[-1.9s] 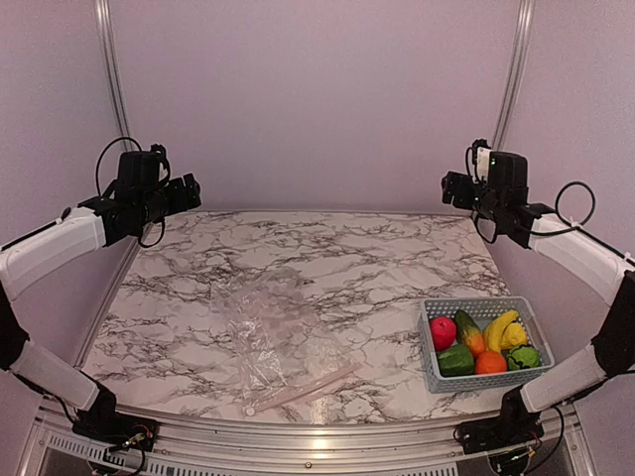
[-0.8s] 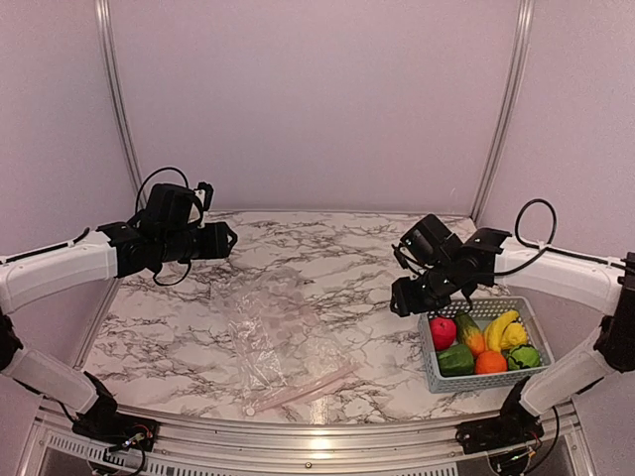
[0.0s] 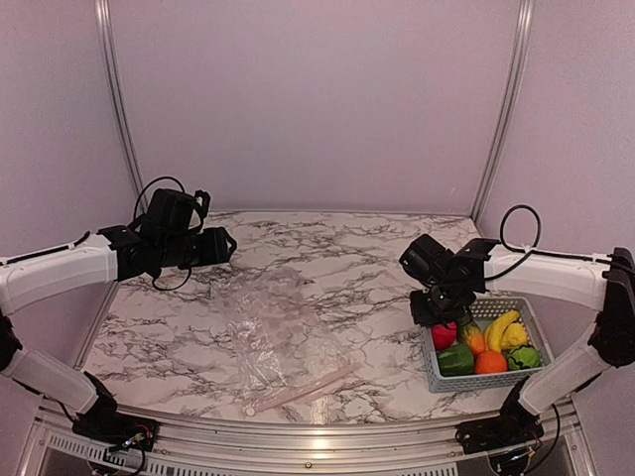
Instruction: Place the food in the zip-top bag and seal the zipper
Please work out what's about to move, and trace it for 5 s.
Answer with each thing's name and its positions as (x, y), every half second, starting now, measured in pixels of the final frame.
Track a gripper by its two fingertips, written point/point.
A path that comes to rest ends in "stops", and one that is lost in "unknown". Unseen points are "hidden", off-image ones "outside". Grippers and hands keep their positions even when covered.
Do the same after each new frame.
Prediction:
grey plastic basket: (483, 343) (464, 329) (428, 319) (423, 319) (423, 319) (421, 317) (420, 309) stops
clear zip-top bag: (281, 339) (281, 339) (281, 339) (281, 339) (281, 339) (281, 339) (281, 339) (281, 339) (281, 339) (281, 338) (277, 320)
yellow banana bunch: (498, 330) (473, 307) hidden hidden (416, 296) (414, 294) (405, 289) (400, 286) stops
yellow pear: (513, 336) (489, 309) hidden hidden (428, 286) (424, 284) (413, 278) (407, 276) stops
small striped watermelon: (523, 359) (505, 329) hidden (453, 294) (453, 294) (450, 291) (439, 282) (434, 278) stops
red apple: (443, 334) (428, 324) (406, 334) (400, 335) stops
orange: (490, 364) (478, 343) (458, 326) (449, 321) (449, 321) (446, 319) (442, 310) (440, 305) stops
green bell pepper: (455, 361) (448, 348) (440, 344) (435, 344) (435, 344) (433, 342) (435, 335) stops
green-orange papaya: (470, 333) (453, 319) hidden (408, 317) (406, 317) (404, 317) (402, 314) stops
robot's left gripper: (215, 249)/(235, 245) (206, 248)/(226, 244) (216, 258)/(235, 256) (228, 255)/(247, 254) (213, 243)/(234, 239) (207, 241)/(228, 238) (235, 274)/(255, 285) (312, 353)/(325, 377) (312, 363)/(326, 387) (301, 370)/(313, 393) (297, 367)/(298, 368)
robot's right gripper: (422, 317)/(432, 316) (402, 313)/(405, 311) (384, 339)/(385, 336) (372, 348)/(382, 326) (375, 278)/(395, 277) (377, 289)/(389, 290) (370, 290)/(378, 290) (385, 222)/(411, 228) (399, 233)/(425, 238) stops

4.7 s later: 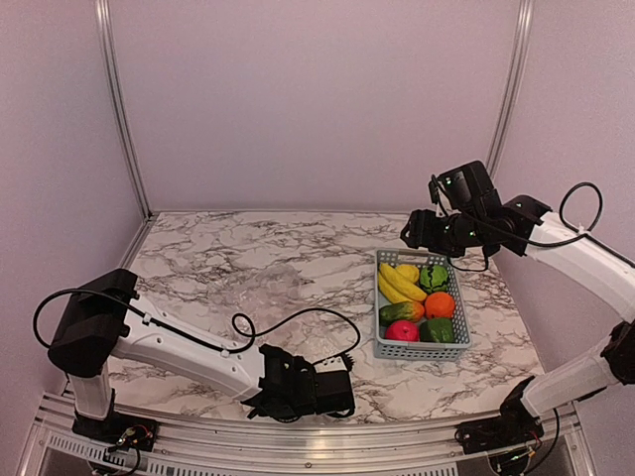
clear zip-top bag: (281, 335) (274, 307) (272, 287) (276, 281) (276, 272) (279, 272) (284, 270) (283, 269) (259, 264) (248, 258) (256, 271)
robot's left gripper: (297, 369)/(306, 387) (298, 345)/(299, 345) (287, 275)/(287, 275) (292, 263)/(293, 263) (286, 253)/(295, 254) (286, 257)/(310, 260) (285, 250)/(286, 250) (278, 243)/(278, 243) (257, 247)/(257, 247) (245, 251)/(245, 251) (256, 262)/(257, 262)
robot's right gripper: (402, 234)/(428, 241) (397, 235)/(421, 241) (326, 235)/(346, 239) (306, 234)/(321, 237) (308, 239)/(308, 239) (306, 239)/(306, 239) (315, 240)/(315, 240) (328, 253)/(335, 253) (380, 225)/(395, 224) (386, 277)/(399, 272) (390, 275)/(404, 269)

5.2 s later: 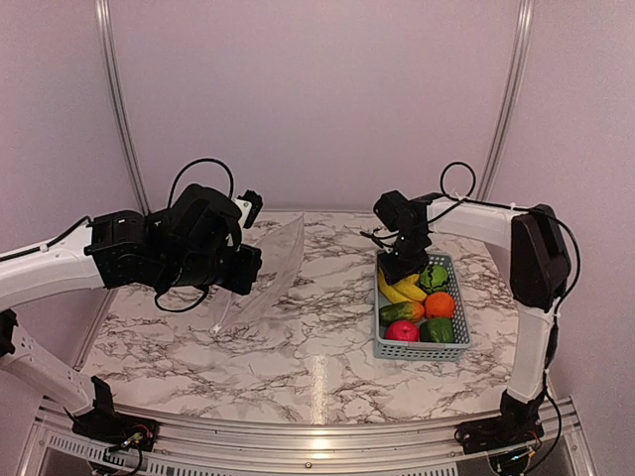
clear zip-top bag: (258, 276) (263, 275) (271, 271) (300, 247) (330, 241) (308, 225) (311, 223) (309, 221) (321, 232) (278, 232) (250, 243)
yellow banana bunch: (400, 286) (397, 252) (391, 212) (343, 150) (331, 148) (336, 161) (332, 168) (304, 235) (317, 280) (269, 280) (227, 283)
robot's left gripper: (258, 264)/(259, 264) (264, 266)/(265, 266) (282, 258)/(282, 258) (308, 221)/(308, 221) (319, 210)/(319, 210) (312, 193)/(312, 193) (310, 189)/(310, 189) (311, 185)/(311, 185) (313, 198)/(313, 198) (259, 198)/(259, 198) (273, 259)/(273, 259)
robot's right gripper: (389, 282)/(403, 275) (391, 280)/(400, 276) (389, 203)/(398, 203) (348, 130)/(354, 136) (340, 140)/(344, 147) (339, 153)/(346, 159) (332, 162)/(343, 167) (338, 151)/(359, 158) (341, 185)/(362, 188) (402, 225)/(420, 228) (398, 265)/(418, 267)

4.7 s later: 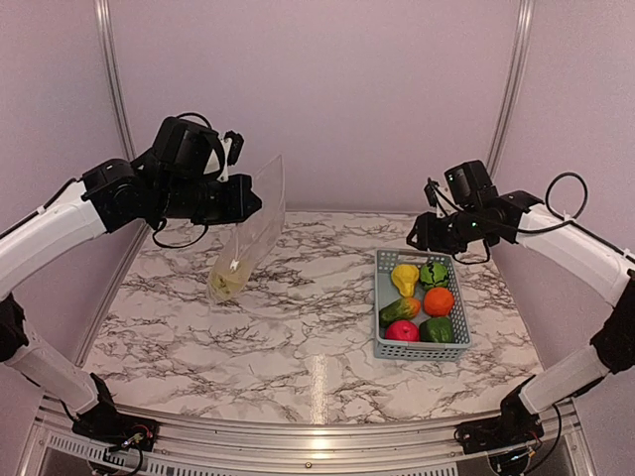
clear zip-top bag: (248, 235) (252, 249) (255, 264) (257, 270) (257, 269) (261, 269) (272, 267) (293, 257) (302, 251) (302, 247) (300, 245)
yellow banana bunch: (227, 279) (228, 287) (228, 295) (230, 298) (233, 299) (235, 299) (244, 300) (271, 297) (286, 295) (288, 291) (287, 290)
yellow pear: (405, 279) (405, 279) (405, 279) (403, 279) (398, 274) (389, 227) (349, 190) (318, 172) (304, 187) (302, 198) (305, 204)
robot's left gripper: (260, 206)/(260, 206) (275, 256)/(275, 256) (272, 253)/(272, 253) (270, 248)/(270, 248) (267, 249)/(267, 249) (270, 246)/(270, 246) (286, 246)/(286, 246) (302, 224)/(302, 224) (304, 217)/(304, 217) (297, 212)/(297, 212) (292, 204)/(292, 204)
robot's right gripper: (407, 241)/(424, 243) (396, 270)/(418, 271) (392, 272)/(418, 270) (390, 276)/(418, 272) (389, 276)/(410, 273) (391, 234)/(411, 234) (344, 178)/(361, 183) (306, 168)/(320, 175) (298, 184)/(314, 187) (293, 199)/(313, 195) (299, 201)/(321, 196)

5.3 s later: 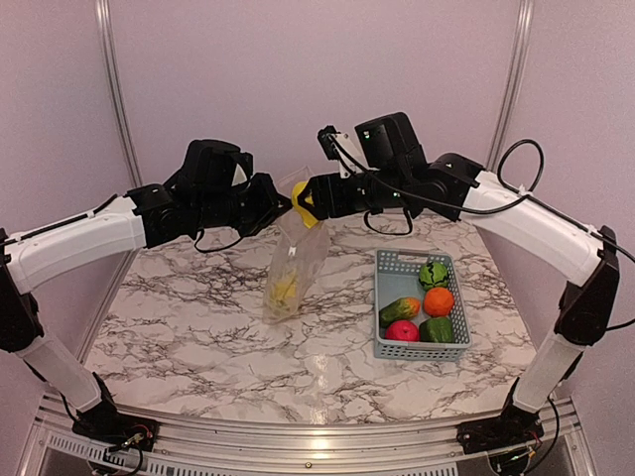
yellow banana bunch: (283, 293) (288, 290) (287, 290) (285, 292) (283, 290) (292, 288) (298, 288) stops
yellow pear: (308, 203) (298, 255) (304, 277) (296, 281) (293, 280) (302, 276) stops
robot's left gripper: (290, 204)/(290, 204) (290, 206)/(290, 206) (289, 209)/(290, 208) (276, 207)/(286, 202) (282, 220)/(282, 220) (273, 192)/(274, 192) (276, 210)/(276, 210) stops
robot's right gripper: (299, 200)/(327, 195) (307, 180)/(337, 180) (320, 207)/(324, 207) (319, 201)/(319, 201) (317, 203)/(317, 203) (313, 191)/(313, 191) (344, 195)/(352, 196) (403, 241)/(418, 242) (424, 256)/(445, 257) (421, 264)/(444, 260) (416, 277)/(444, 270)

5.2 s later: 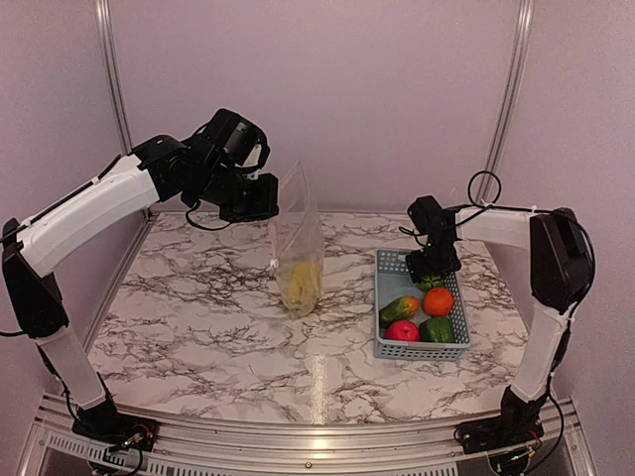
small striped watermelon: (430, 278) (411, 253) (362, 188) (321, 159) (304, 181) (306, 195) (305, 202) (308, 210) (308, 223) (298, 282) (298, 282)
robot's left gripper: (275, 212)/(275, 212) (274, 217)/(274, 217) (276, 217)/(276, 217) (284, 212)/(284, 212) (287, 209)/(287, 209) (287, 208)/(287, 208) (283, 207)/(283, 207) (285, 209)/(285, 209) stops
robot's right gripper: (417, 278)/(444, 270) (411, 259)/(436, 255) (352, 185)/(376, 188) (307, 146)/(327, 157) (297, 181)/(317, 190) (306, 197)/(329, 201) (289, 205)/(322, 202) (288, 194)/(325, 191) (318, 206)/(352, 204) (315, 209)/(348, 207) (359, 194)/(390, 196)

